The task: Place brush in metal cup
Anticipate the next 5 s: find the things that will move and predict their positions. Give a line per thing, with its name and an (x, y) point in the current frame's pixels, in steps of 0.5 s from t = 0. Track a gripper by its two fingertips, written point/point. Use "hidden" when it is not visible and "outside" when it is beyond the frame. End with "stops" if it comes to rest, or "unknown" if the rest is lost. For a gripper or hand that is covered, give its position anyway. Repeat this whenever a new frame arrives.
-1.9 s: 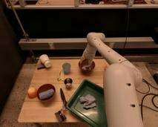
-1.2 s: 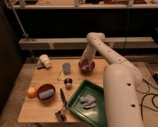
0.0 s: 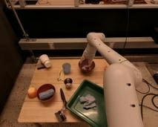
robot's right gripper: (88, 66)/(79, 61) (88, 66)/(79, 62) (84, 68)/(74, 65) (81, 78)/(69, 78) (78, 79)/(66, 80) (71, 88)/(59, 91) (67, 93)/(55, 98) (66, 93)/(55, 97) (68, 93)/(57, 98) (64, 97)/(58, 100) (61, 95)/(60, 95)

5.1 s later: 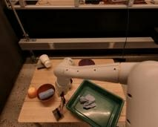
black-handled brush: (61, 105) (61, 99) (70, 90) (79, 83) (87, 83) (90, 82) (87, 79) (84, 75) (81, 74) (80, 74) (77, 74)
robot's right gripper: (61, 94)/(60, 94) (62, 88)/(61, 88) (69, 77)/(68, 77) (84, 74)/(83, 74) (95, 75)/(94, 75) (96, 75)/(95, 75) (92, 73)/(91, 72) (89, 69)/(88, 69) (87, 69)/(86, 69) (85, 70)/(84, 69) (83, 69)/(82, 69)

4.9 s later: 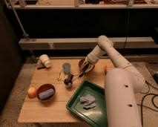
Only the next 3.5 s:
robot's right gripper: (83, 69)/(82, 69) (82, 70)/(81, 69) (81, 70)/(80, 69) (81, 70)/(80, 69) (81, 70)/(80, 70) (83, 73)/(77, 68) (87, 74)/(75, 65) (87, 74)/(75, 65)

